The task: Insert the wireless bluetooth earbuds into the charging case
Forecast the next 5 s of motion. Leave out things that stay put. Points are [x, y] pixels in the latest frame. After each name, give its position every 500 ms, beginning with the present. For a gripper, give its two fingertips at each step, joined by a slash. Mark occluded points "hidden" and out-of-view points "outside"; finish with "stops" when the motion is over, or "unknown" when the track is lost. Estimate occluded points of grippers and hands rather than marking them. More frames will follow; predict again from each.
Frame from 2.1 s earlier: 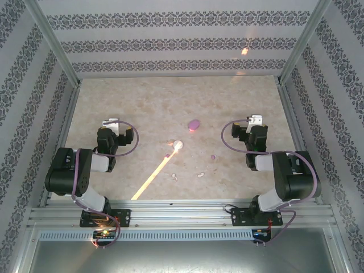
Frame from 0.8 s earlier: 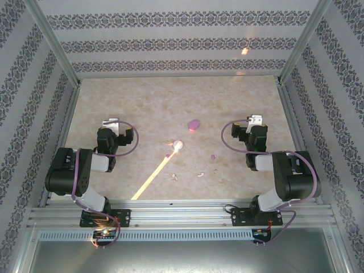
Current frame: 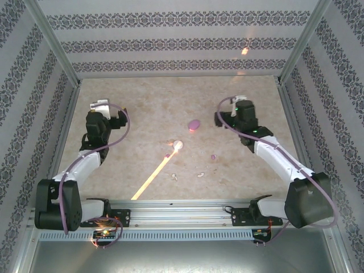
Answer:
white round charging case: [178, 145] [178, 145] [178, 145] hidden hidden [175, 133] [175, 131] hidden [177, 117] [177, 108] [175, 105]
robot's left gripper: [100, 110]/[121, 109] [122, 126]/[140, 124] [128, 134]/[146, 133] [129, 134]/[147, 133] [140, 124]/[154, 123] [162, 128]/[168, 125] [171, 132]/[177, 130] [175, 129]/[177, 128] [175, 115]/[176, 114] [175, 102]/[175, 102] [170, 107]/[171, 108]
robot's right gripper: [219, 114]/[240, 113] [173, 144]/[187, 137] [172, 147]/[183, 141] [174, 148]/[182, 143] [174, 140]/[181, 134] [172, 137]/[177, 130] [172, 135]/[177, 128] [173, 134]/[179, 126] [196, 112]/[203, 110] [188, 105]/[190, 106] [184, 99]/[187, 103]

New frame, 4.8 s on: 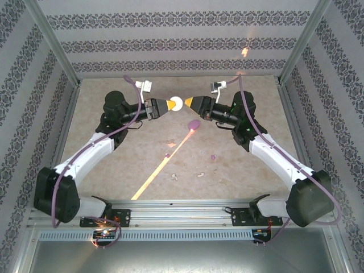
white round charging case: [176, 104] [174, 106] [172, 109] [174, 111] [174, 112] [176, 113] [181, 109] [186, 106] [186, 103] [185, 102] [184, 99]
robot's left gripper: [174, 103]/[174, 103] [166, 107]/[168, 110] [169, 108]/[172, 111] [172, 111]/[174, 114] [172, 110]/[177, 118] [169, 109]/[177, 121] [167, 110]/[179, 125] [164, 100]/[176, 107] [173, 105]/[180, 104] [178, 105]/[183, 101] [182, 101]/[182, 100]
robot's right gripper: [186, 102]/[188, 105] [177, 103]/[181, 110] [170, 104]/[176, 115] [168, 102]/[171, 112] [169, 103]/[171, 109] [167, 104]/[168, 106] [175, 102]/[175, 105] [184, 96]/[184, 98] [182, 92]/[183, 94] [180, 90]/[180, 92] [179, 87]/[179, 89]

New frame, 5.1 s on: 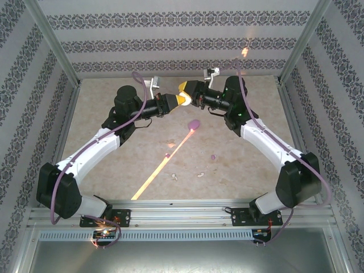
white round charging case: [185, 99] [180, 98] [180, 97] [179, 99] [171, 112] [171, 114] [169, 119] [167, 122] [159, 135] [149, 140] [144, 144]
robot's left gripper: [182, 100]/[183, 100] [177, 99]/[178, 100] [177, 98]/[178, 99] [170, 99]/[172, 106] [167, 109]/[169, 119] [170, 116]/[170, 118] [168, 121]/[168, 124] [165, 124]/[166, 126] [157, 137]/[159, 139] [147, 143]/[148, 145] [142, 146]/[144, 149]
robot's right gripper: [179, 87]/[180, 91] [191, 87]/[192, 88] [181, 99]/[183, 98] [181, 100]/[182, 99] [175, 113]/[175, 111] [173, 116]/[174, 114] [169, 113]/[173, 109] [172, 113]/[178, 111] [184, 145]/[191, 145] [169, 172]/[175, 170] [168, 173]/[174, 170]

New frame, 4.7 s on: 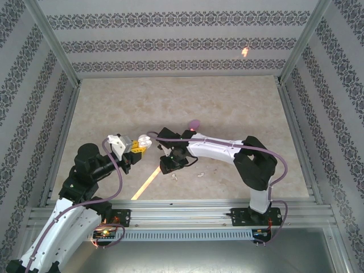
white round charging case: [144, 142] [144, 145] [144, 147] [145, 149] [145, 151] [146, 153] [146, 153] [147, 150] [152, 140] [160, 130] [163, 128]
robot's left gripper: [143, 145]/[145, 147] [142, 147]/[144, 150] [142, 149]/[144, 151] [145, 153]/[146, 156] [145, 156]/[146, 159] [145, 156]/[146, 158] [145, 156]/[146, 158] [145, 155]/[146, 158] [150, 142]/[152, 144] [162, 131]/[163, 133] [166, 129]/[168, 131]
robot's right gripper: [166, 171]/[171, 169] [169, 174]/[175, 171] [171, 175]/[176, 172] [170, 176]/[175, 174] [171, 176]/[177, 174] [171, 177]/[176, 174] [173, 177]/[177, 175] [175, 175]/[178, 174] [184, 142]/[186, 142] [194, 120]/[196, 119] [177, 119]/[178, 118]

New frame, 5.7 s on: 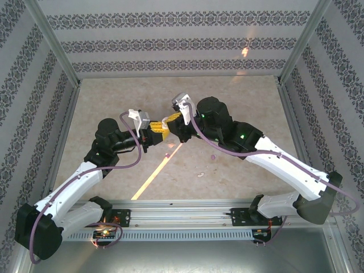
white round charging case: [167, 124] [167, 124] [167, 124] hidden [169, 127] [172, 131] [172, 135] [171, 139] [167, 141] [166, 142] [165, 143]
white earbud: [165, 125] hidden hidden hidden [167, 129] [169, 132] [170, 136] [168, 140] [164, 142] [163, 143] [162, 145]
robot's left gripper: [167, 127]/[168, 130] [167, 127]/[168, 130] [168, 128]/[169, 130] [167, 127]/[168, 130] [167, 128]/[168, 131] [170, 136]/[171, 138] [171, 137]/[173, 139] [168, 142]/[170, 144] [166, 142]/[167, 145] [164, 145]/[165, 147] [163, 146]/[164, 148]
robot's right gripper: [167, 122]/[168, 120] [165, 123]/[167, 122] [164, 127]/[169, 123] [161, 124]/[172, 117] [186, 117]/[197, 115] [203, 158]/[210, 161] [202, 172]/[208, 174] [199, 175]/[206, 177] [188, 162]/[195, 162] [190, 166]/[197, 164] [192, 171]/[198, 168]

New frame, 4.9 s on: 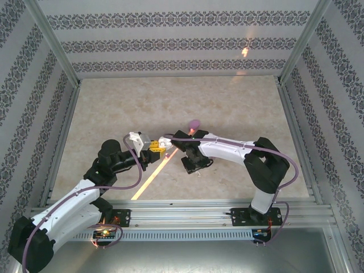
white round charging case: [165, 143] [165, 144] [164, 145] [165, 145] [167, 139] [169, 133] [170, 128] stops
white earbud: [162, 144] [162, 145] [162, 145] [162, 146] [164, 140] [166, 134] [168, 129] stops
white earbud: [198, 173] [198, 173] [198, 173] hidden hidden hidden [174, 126] [173, 126] [173, 126] hidden hidden
robot's left gripper: [163, 146]/[164, 148] [163, 146]/[164, 149] [163, 147]/[164, 149] [163, 147]/[164, 150] [164, 143]/[166, 145] [168, 135]/[169, 137] [170, 132]/[171, 133] stops
robot's right gripper: [192, 170]/[198, 168] [193, 173]/[199, 170] [194, 173]/[198, 171] [193, 165]/[195, 164] [195, 139]/[198, 139] [188, 124]/[191, 123] [177, 120]/[179, 119] [174, 123]/[176, 121] [173, 124]/[174, 123] [172, 127]/[175, 125] [170, 127]/[174, 125]

